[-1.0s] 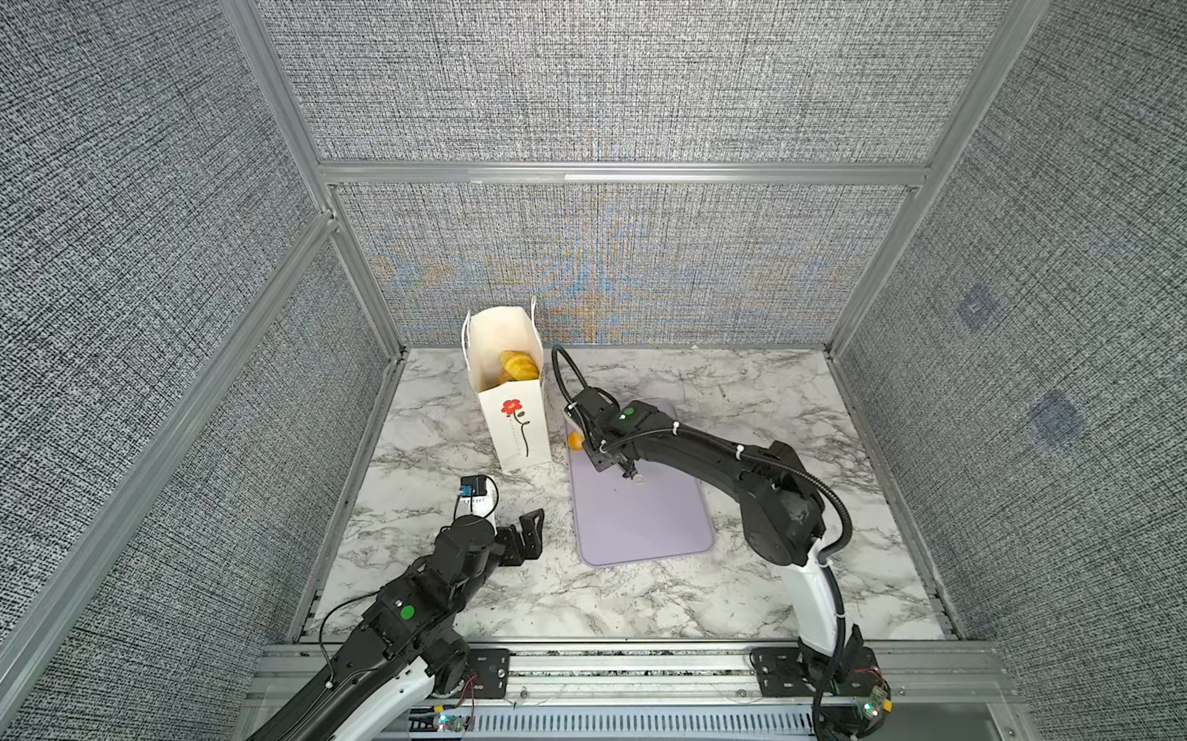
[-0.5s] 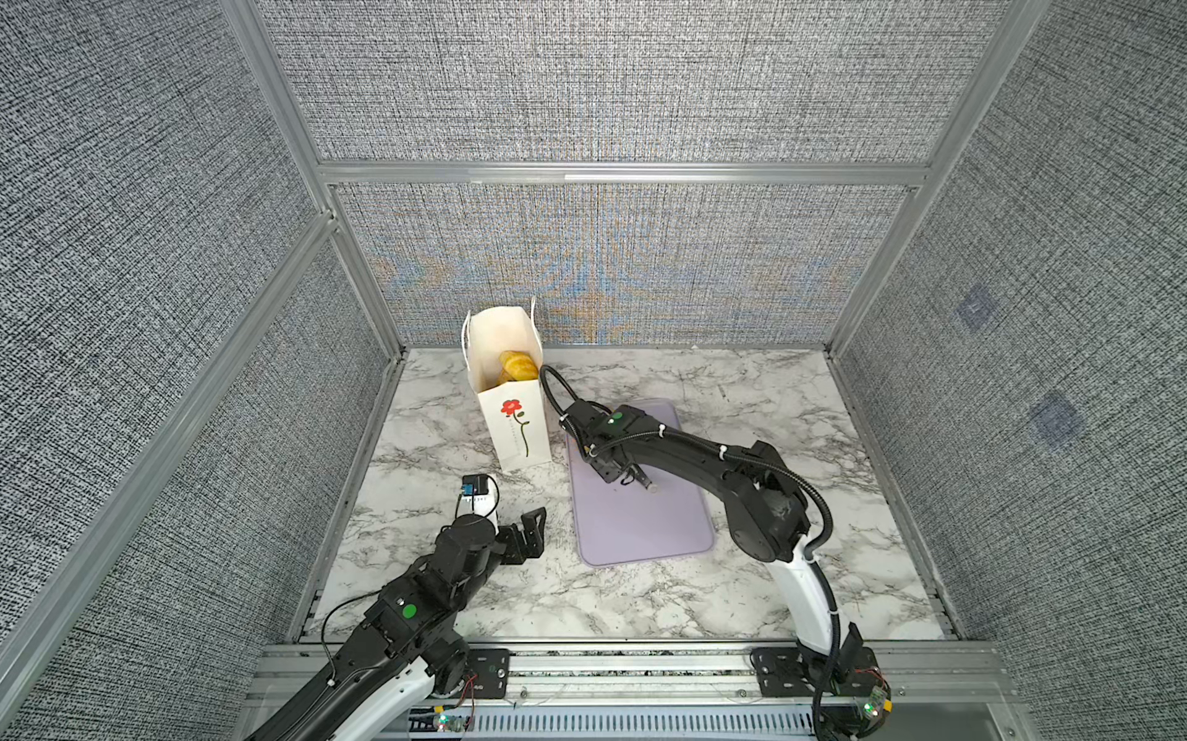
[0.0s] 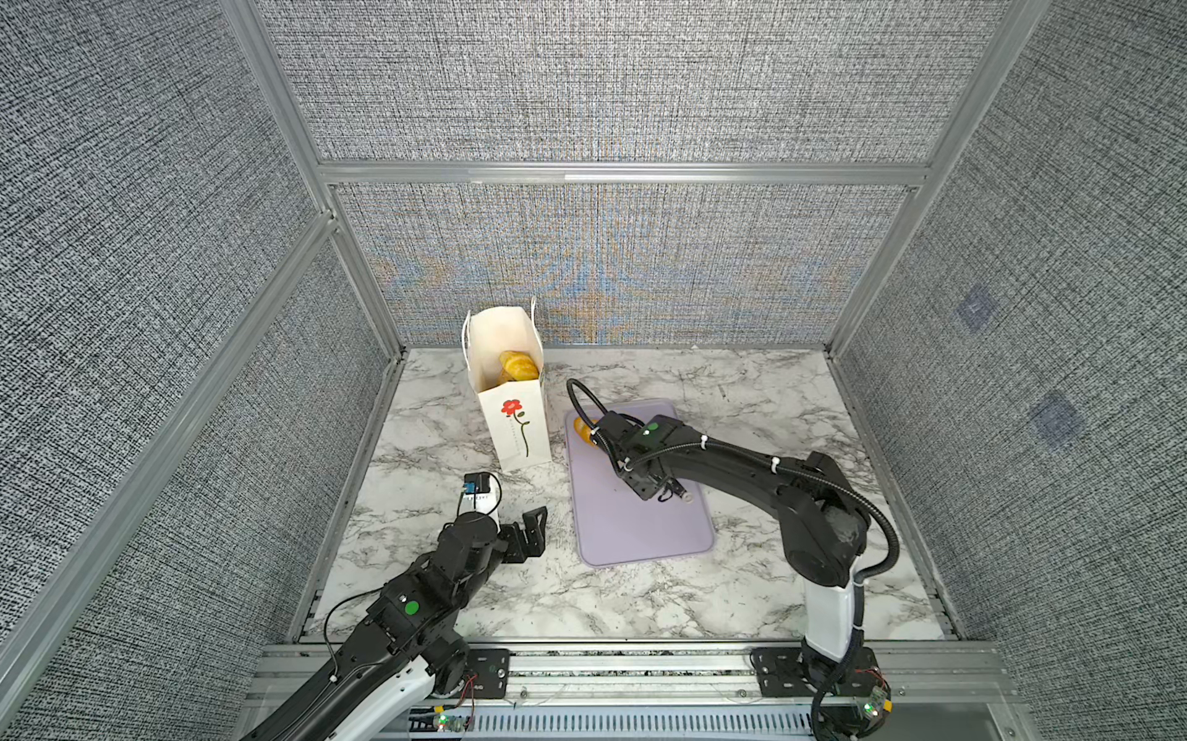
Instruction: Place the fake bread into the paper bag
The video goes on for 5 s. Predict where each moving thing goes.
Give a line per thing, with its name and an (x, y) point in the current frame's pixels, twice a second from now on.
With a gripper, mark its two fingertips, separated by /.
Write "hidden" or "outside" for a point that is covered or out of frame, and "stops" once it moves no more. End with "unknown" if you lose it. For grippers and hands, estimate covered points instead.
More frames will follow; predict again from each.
striped fake bread loaf: (597, 437) (597, 437) (597, 437) (597, 437) (597, 437) (598, 438) (600, 444) (604, 448) (603, 438) (597, 426) (574, 405)

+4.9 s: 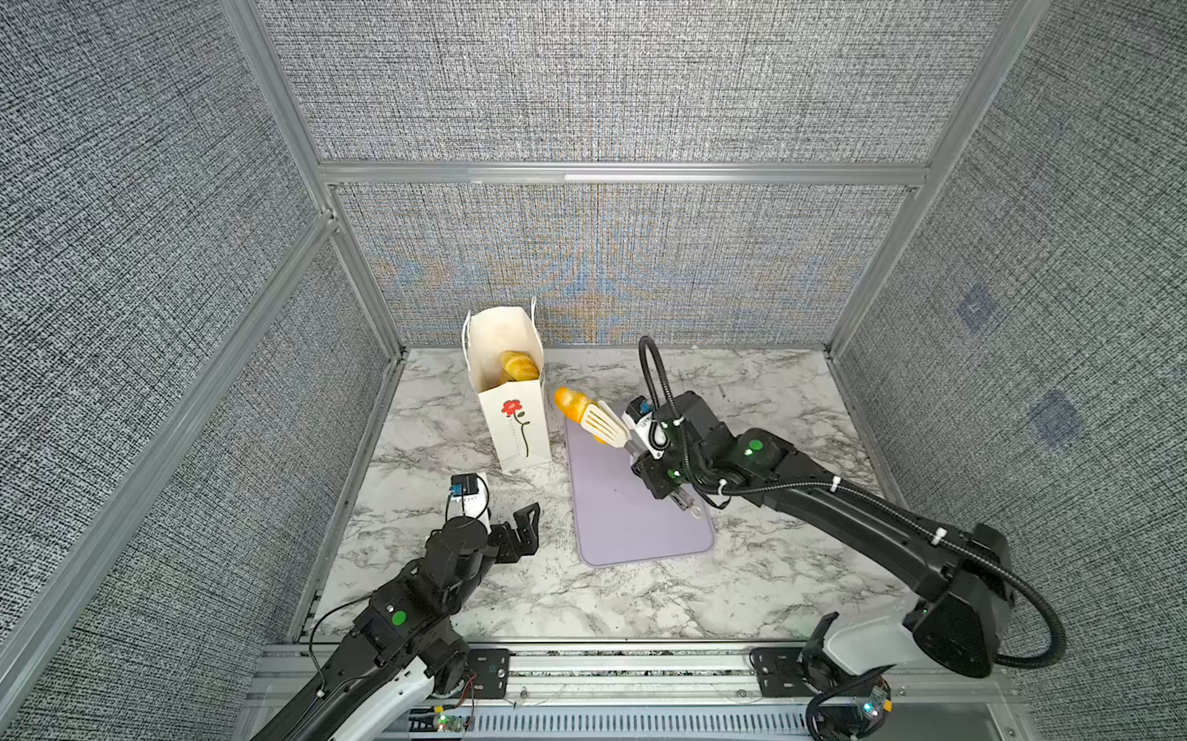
striped fake bread loaf: (582, 411) (542, 380) (526, 380) (511, 381) (495, 382) stops
metal tongs with white tips: (640, 458) (606, 437) (589, 418) (572, 399) (555, 380) (612, 400) (729, 459) (735, 484) stops
left gripper: (517, 511)/(538, 504) (519, 511)/(540, 504) (519, 512)/(539, 505) (518, 513)/(538, 506) (517, 513)/(538, 508) (516, 513)/(536, 506) (519, 513)/(538, 508) (519, 513)/(538, 506) (517, 513)/(538, 508) (508, 504)/(525, 495) (455, 487)/(500, 478)
right gripper: (655, 485)/(671, 472) (625, 471)/(642, 458) (603, 452)/(624, 439) (582, 433)/(606, 421) (560, 415)/(588, 402) (616, 437)/(645, 421) (725, 491)/(755, 485) (729, 508)/(757, 504) (716, 502)/(749, 498) (718, 489)/(753, 482) (748, 469)/(782, 467)

